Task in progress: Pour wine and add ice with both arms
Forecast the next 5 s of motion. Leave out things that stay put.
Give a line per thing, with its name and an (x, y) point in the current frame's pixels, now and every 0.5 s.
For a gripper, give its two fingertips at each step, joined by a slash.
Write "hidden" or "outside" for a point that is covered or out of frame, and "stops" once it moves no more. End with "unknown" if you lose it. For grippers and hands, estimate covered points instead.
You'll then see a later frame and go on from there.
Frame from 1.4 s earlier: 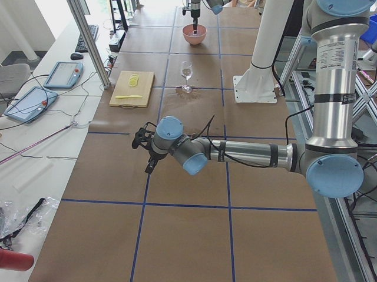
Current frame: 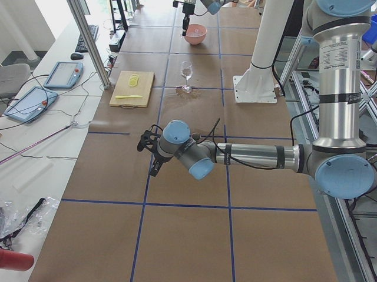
clear ice cube: (184, 35) (183, 45) (183, 55) (185, 56) (187, 56) (188, 59) (187, 65) (187, 72) stops
robot's left gripper: (152, 172)/(161, 155) (152, 172)/(160, 155) (152, 169)/(159, 152) (152, 169)/(159, 152) (153, 168)/(160, 151) (154, 169)/(161, 152) (154, 171)/(161, 153) (150, 177)/(159, 160) (140, 193)/(151, 175) (145, 195)/(153, 174) (155, 190)/(163, 171)
robot's right gripper: (184, 37)/(184, 37) (182, 54)/(183, 54) (183, 57)/(184, 56) (187, 58)/(188, 58) (188, 60)/(190, 59) (183, 54)/(186, 53) (172, 30)/(174, 29) (165, 10)/(166, 8) (169, 1)/outside (172, 1)/outside (174, 6)/(173, 1)

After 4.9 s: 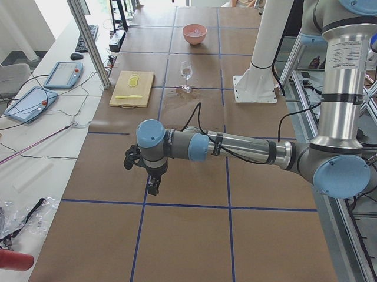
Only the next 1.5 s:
robot's left gripper: (156, 192)/(163, 172) (150, 187)/(159, 169) stops

